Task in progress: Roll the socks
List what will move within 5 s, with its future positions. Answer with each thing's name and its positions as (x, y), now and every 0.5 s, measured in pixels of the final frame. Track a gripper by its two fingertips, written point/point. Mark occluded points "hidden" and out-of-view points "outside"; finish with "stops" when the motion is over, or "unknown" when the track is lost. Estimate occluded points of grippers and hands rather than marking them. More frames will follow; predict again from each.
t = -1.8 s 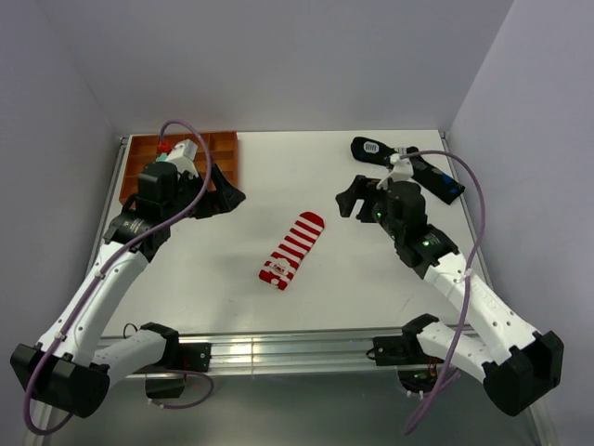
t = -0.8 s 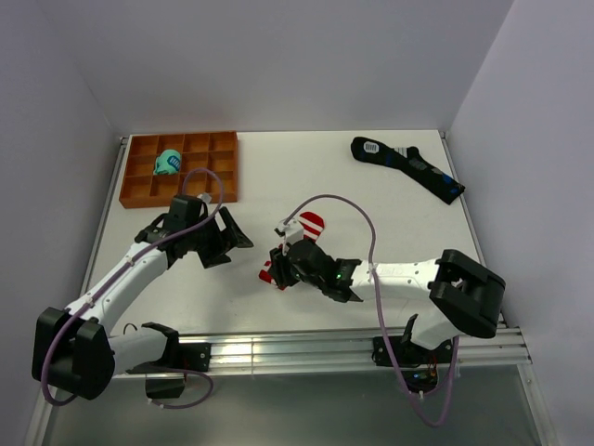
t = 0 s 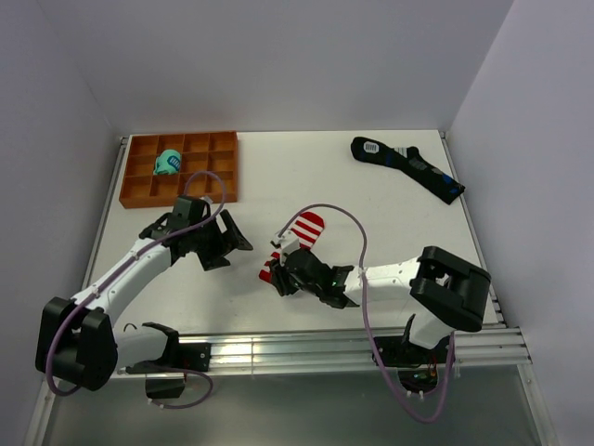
robot's left gripper: (230, 262)/(251, 247) (230, 264)/(251, 249) (230, 265)/(251, 250) (232, 264)/(253, 249) (233, 266)/(252, 251) (237, 267)/(252, 258) (242, 270)/(255, 264) (241, 279)/(255, 275) (252, 282)/(269, 281) (268, 283)/(283, 278) (263, 283)/(275, 279)
robot's right gripper: (270, 279)/(280, 273) (272, 285)/(281, 278) (271, 285)/(280, 278) (273, 280)/(277, 277) (270, 285)/(272, 283) (273, 287)/(275, 286) (275, 291)/(276, 291) (284, 286)/(285, 287) stops

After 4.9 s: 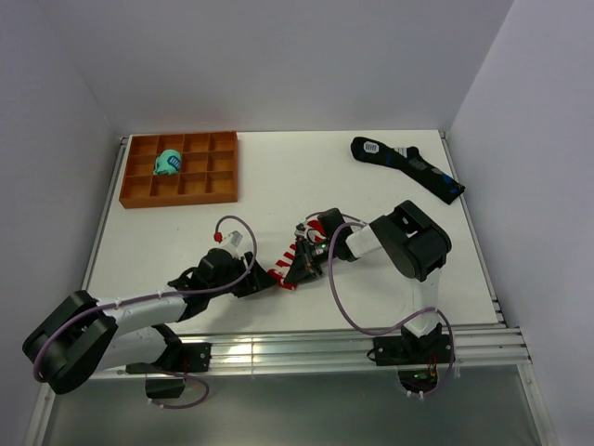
red and white striped sock: (298, 254) (298, 254) (298, 254) (299, 253) (302, 251) (306, 249) (311, 247) (313, 248) stops
robot's left gripper: (264, 285)/(276, 281) (266, 275)/(280, 270) (257, 273)/(271, 266) (255, 273)/(266, 270) (256, 279)/(265, 277) (265, 270)/(275, 268) (264, 261)/(277, 258) (265, 254)/(281, 250) (283, 262)/(291, 261) stops
robot's right gripper: (284, 283)/(285, 283) (286, 283)/(286, 284) (286, 283)/(286, 283) (285, 280)/(286, 280) (286, 276)/(286, 276) (288, 275)/(288, 275) (295, 271)/(299, 272) (293, 273)/(301, 273) (299, 267)/(308, 266) (294, 279)/(308, 272) (295, 278)/(310, 269)

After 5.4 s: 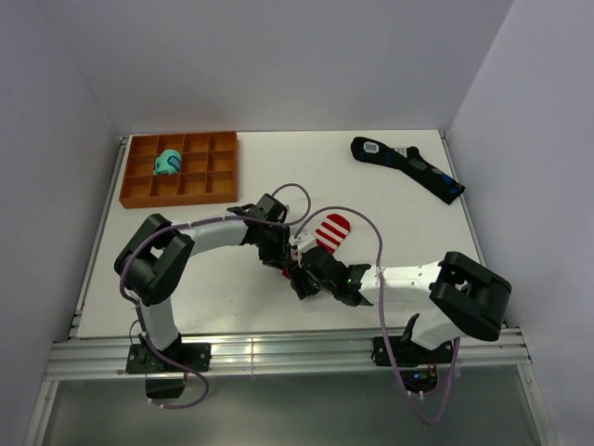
red and white striped sock: (316, 249) (314, 248) (314, 248) (314, 255) (311, 260) (308, 262) (308, 264) (310, 265) stops
robot's left gripper: (285, 268)/(292, 268) (283, 271)/(290, 269) (281, 272)/(288, 270) (279, 274)/(287, 272) (267, 268)/(279, 265) (259, 268)/(273, 266) (260, 279)/(277, 279) (268, 281)/(282, 284) (270, 281)/(285, 284) (271, 282)/(286, 287) (275, 279)/(290, 285)
robot's right gripper: (292, 284)/(306, 274) (289, 284)/(301, 274) (297, 278)/(301, 275) (289, 284)/(293, 282) (288, 287)/(291, 287) (288, 288)/(290, 289) (291, 293)/(293, 294) (293, 293)/(295, 294) (295, 292)/(296, 293) stops

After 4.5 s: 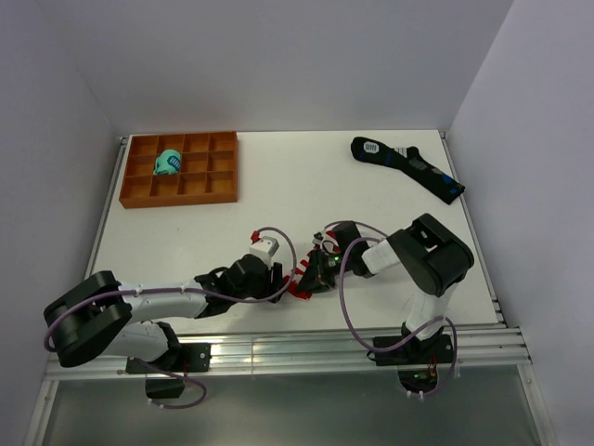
robot's left gripper: (271, 282)/(286, 287) (275, 279)/(290, 285) (284, 276)/(297, 281) (297, 279)/(297, 279) (297, 281)/(297, 281) (284, 284)/(284, 284) stops
robot's right gripper: (296, 291)/(297, 292) (298, 291)/(300, 292) (299, 291)/(301, 292) (299, 289)/(302, 292) (311, 278)/(318, 281) (307, 267)/(313, 267) (285, 283)/(292, 280) (284, 288)/(291, 285) (286, 293)/(293, 290) (286, 299)/(293, 295) (285, 300)/(292, 296)

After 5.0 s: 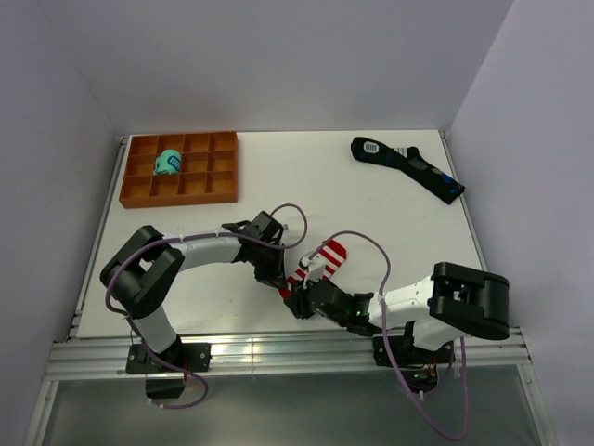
red and white striped sock: (315, 270) (316, 273) (314, 274) (304, 275) (296, 277) (295, 276) (297, 276) (301, 276) stops
robot's left gripper: (286, 288)/(286, 288) (285, 287)/(285, 287) (282, 286)/(282, 286) (274, 287)/(276, 286) (265, 278)/(270, 276) (259, 282)/(266, 280) (263, 287)/(270, 287) (262, 297)/(271, 298) (266, 295)/(275, 295) (272, 290)/(281, 290) (278, 290)/(280, 290)
robot's right gripper: (284, 300)/(292, 296) (281, 301)/(290, 297) (284, 298)/(285, 298) (281, 301)/(281, 301) (276, 304)/(276, 304) (279, 305)/(279, 305) (286, 307)/(286, 307) (290, 305)/(290, 305) (287, 299)/(287, 300) stops

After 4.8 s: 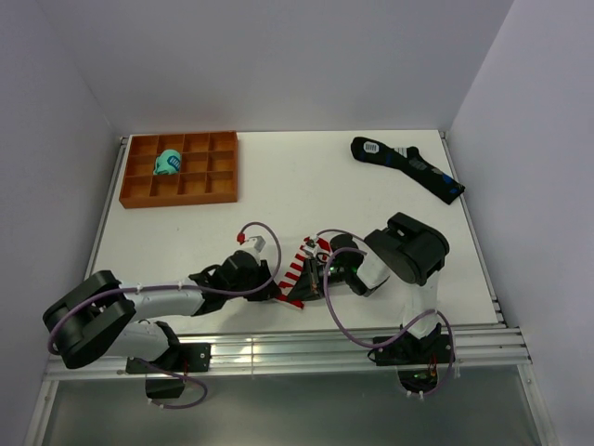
red and white striped sock: (303, 273) (306, 271) (308, 267) (309, 268) (310, 268) (311, 268) (313, 269) (315, 271) (317, 274) (317, 278) (316, 287)
robot's left gripper: (276, 291)/(280, 290) (282, 288)/(284, 288) (284, 286)/(285, 287) (284, 286)/(285, 286) (285, 286)/(286, 287) (286, 286)/(287, 287) (287, 286)/(288, 286) (287, 286)/(288, 286) (286, 285)/(287, 285) (285, 284)/(286, 284) (280, 280)/(287, 279)
robot's right gripper: (287, 300)/(287, 300) (289, 296)/(291, 298) (304, 280)/(310, 281) (298, 278)/(304, 277) (289, 294)/(297, 290) (290, 295)/(298, 290) (291, 299)/(299, 294) (290, 299)/(299, 295) (289, 300)/(298, 297) (291, 299)/(292, 299) (292, 310)/(293, 310)

